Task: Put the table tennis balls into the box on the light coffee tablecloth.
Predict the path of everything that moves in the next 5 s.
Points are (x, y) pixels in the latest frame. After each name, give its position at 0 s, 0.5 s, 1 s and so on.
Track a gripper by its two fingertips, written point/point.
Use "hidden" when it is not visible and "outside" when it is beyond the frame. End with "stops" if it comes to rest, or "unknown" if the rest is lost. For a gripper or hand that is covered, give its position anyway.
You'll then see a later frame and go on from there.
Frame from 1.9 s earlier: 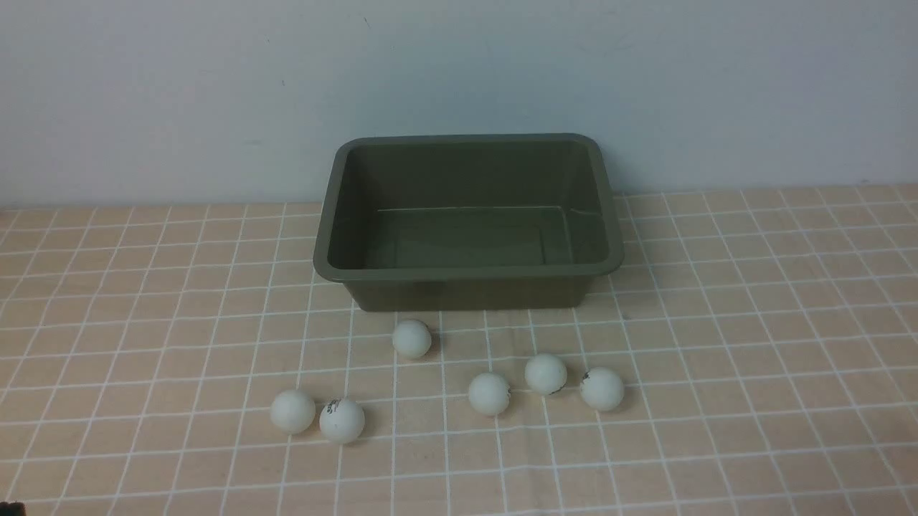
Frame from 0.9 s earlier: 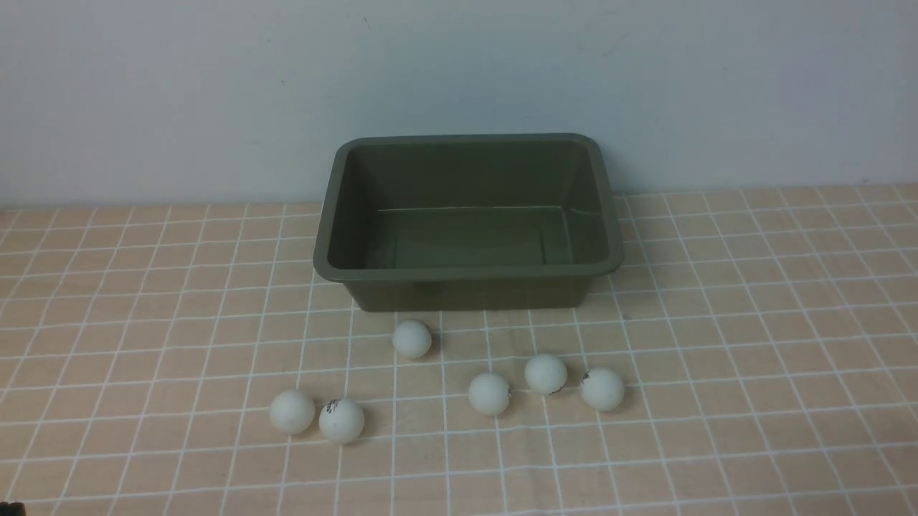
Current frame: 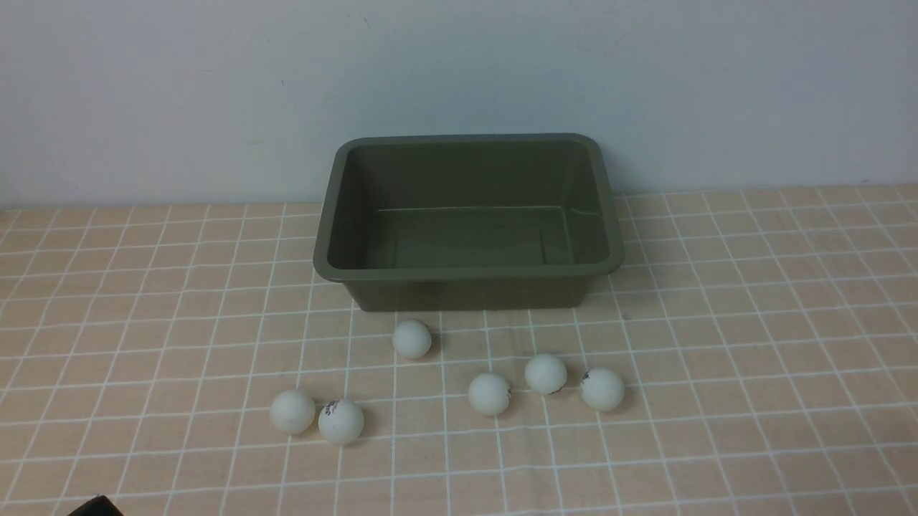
robot's left gripper: (106, 515)/(106, 515) (117, 511)/(117, 511) (137, 489)/(137, 489) (108, 438)/(108, 438) outside (227, 450)/(227, 450) (84, 477)/(84, 477) (110, 473)/(110, 473) (109, 481)/(109, 481) stops
robot's right gripper: outside outside outside outside outside (787, 420)/(794, 418) (839, 360)/(847, 359) (688, 375)/(690, 374) (687, 371)/(702, 359) (648, 402)/(689, 361) (587, 367)/(619, 326)

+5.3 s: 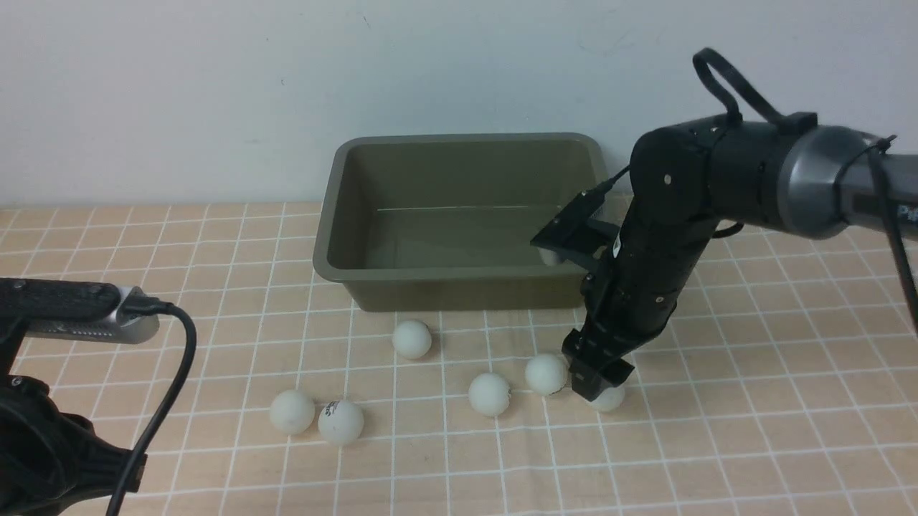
white table tennis ball: (605, 390) (607, 392) (610, 397) (552, 247) hidden hidden hidden (492, 278) hidden hidden hidden
robot's right gripper: (584, 390)/(615, 350) (585, 406)/(615, 367) (595, 415)/(615, 389) (536, 261)/(562, 239) (524, 255)/(549, 233) (519, 239)/(550, 212) (487, 193)/(528, 180) (544, 304)/(586, 288) (538, 401)/(563, 362) (535, 393)/(558, 354) (522, 381)/(543, 341)

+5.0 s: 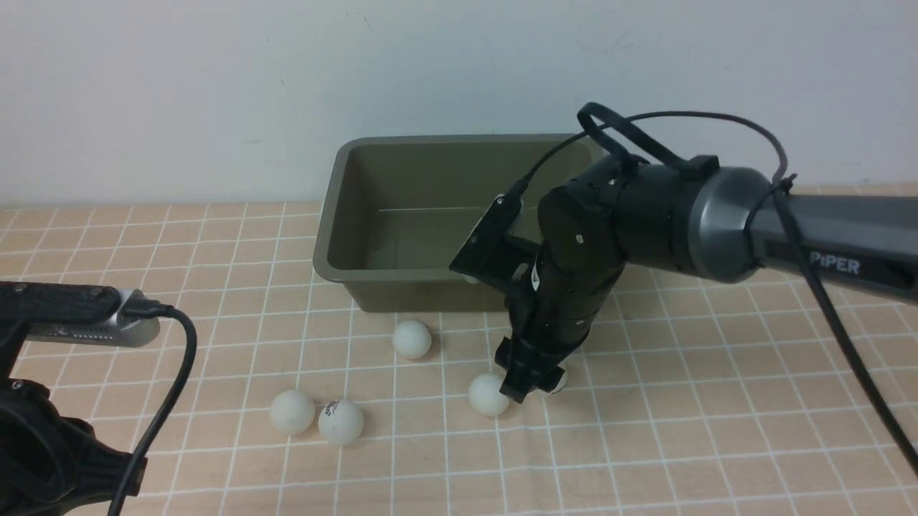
white table tennis ball: hidden hidden hidden (503, 277) (503, 277) (503, 277) (493, 277) (476, 278) hidden hidden hidden
white table tennis ball: (545, 374) hidden hidden hidden hidden hidden hidden (554, 224) hidden hidden hidden
robot's right gripper: (522, 381)/(543, 341) (536, 386)/(557, 349) (542, 385)/(560, 355) (528, 395)/(554, 369) (464, 230)/(492, 204) (507, 219)/(534, 197) (511, 226)/(541, 202) (453, 228)/(488, 217) (403, 337)/(439, 313) (472, 385)/(505, 356) (474, 403)/(504, 374)

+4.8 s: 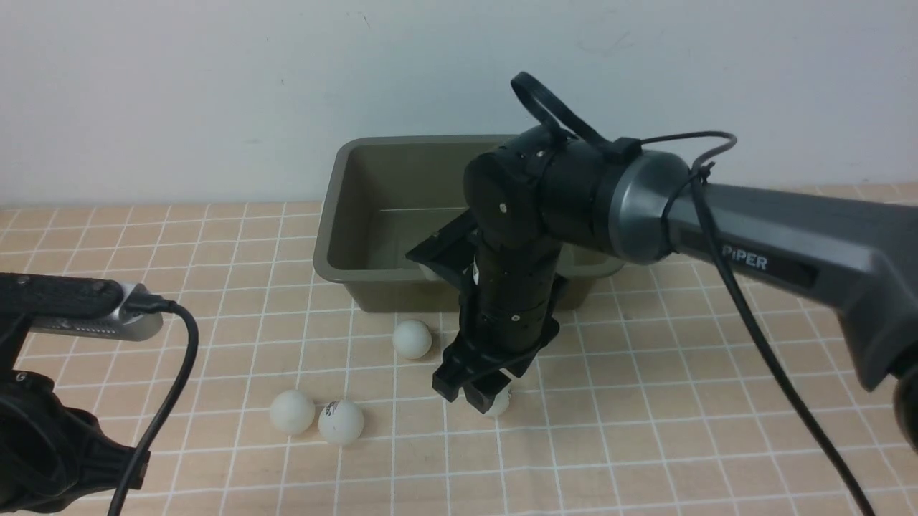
white table tennis ball: (489, 394) (489, 394) (487, 393) (472, 341) (466, 200) (493, 235) (512, 259) (495, 249) (482, 240) (476, 236) (475, 235)
robot's left gripper: (116, 471)/(116, 471) (116, 471)/(116, 471) (116, 471)/(116, 471) (116, 471)/(116, 471) (116, 471)/(116, 471) (118, 470)/(118, 470) (119, 470)/(119, 470) (163, 412)/(163, 412) (234, 381)/(244, 384) (260, 376)/(272, 381) (220, 375)/(257, 384)
robot's right gripper: (479, 402)/(510, 373) (466, 396)/(495, 367) (470, 409)/(497, 381) (428, 355)/(456, 330) (465, 191)/(495, 169) (499, 221)/(527, 206) (496, 225)/(530, 206) (591, 31)/(615, 17) outside outside outside

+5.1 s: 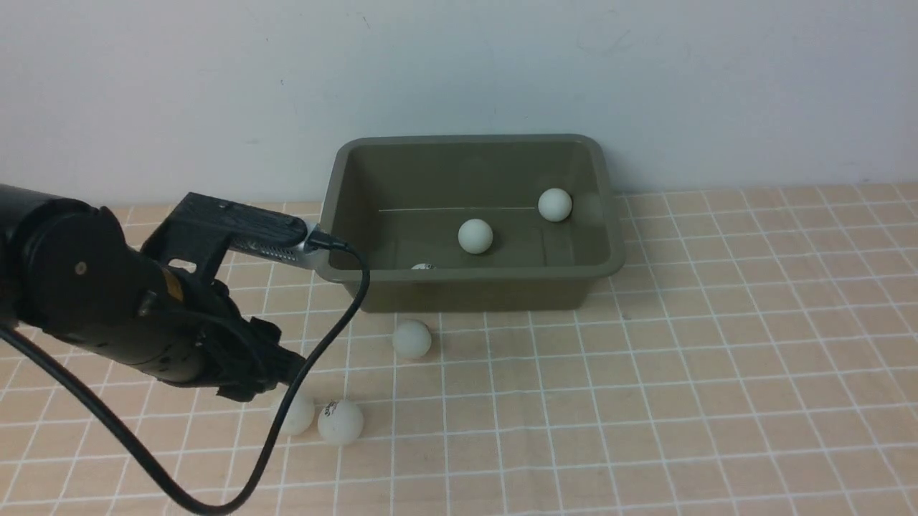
white table tennis ball: (293, 411) (293, 411) (293, 411) hidden hidden hidden (377, 208) (380, 207) stops
robot's left gripper: (229, 366)/(273, 379) (256, 379)/(313, 396) (262, 384)/(313, 400) (264, 404)/(312, 421) (268, 410)/(304, 424) (262, 256)/(301, 271) (369, 211)/(401, 223) (387, 225)/(424, 240) (347, 181)/(390, 197) (281, 342)/(328, 361) (308, 379)/(351, 397)

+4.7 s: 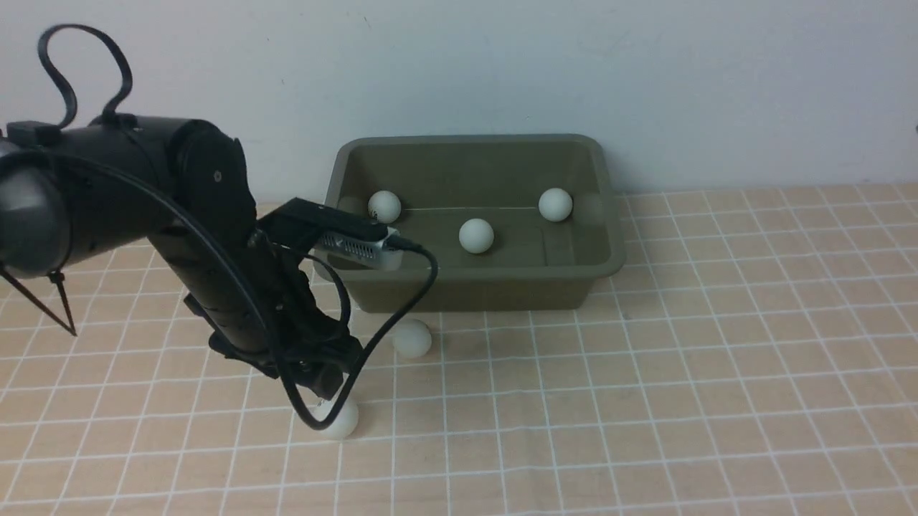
white table tennis ball: hidden hidden (415, 280) (424, 278) (431, 278) hidden hidden hidden (488, 277) (502, 277) (512, 277)
white table tennis ball with logo: (336, 416) (336, 416) (334, 417) (338, 369) (388, 218) (412, 202) (427, 225) (442, 248) (457, 255) (464, 257) (466, 258)
robot's left gripper: (287, 370)/(332, 389) (313, 393)/(355, 411) (318, 407)/(358, 425) (316, 400)/(350, 415) (378, 160)/(413, 175) (406, 221)/(438, 233) (406, 224)/(442, 234) (363, 208)/(406, 217) (345, 314)/(392, 319) (437, 385)/(471, 393) (392, 336)/(425, 338)
robot's right gripper: outside outside outside outside outside outside outside outside outside (917, 145)/(917, 145) (877, 159)/(877, 159)

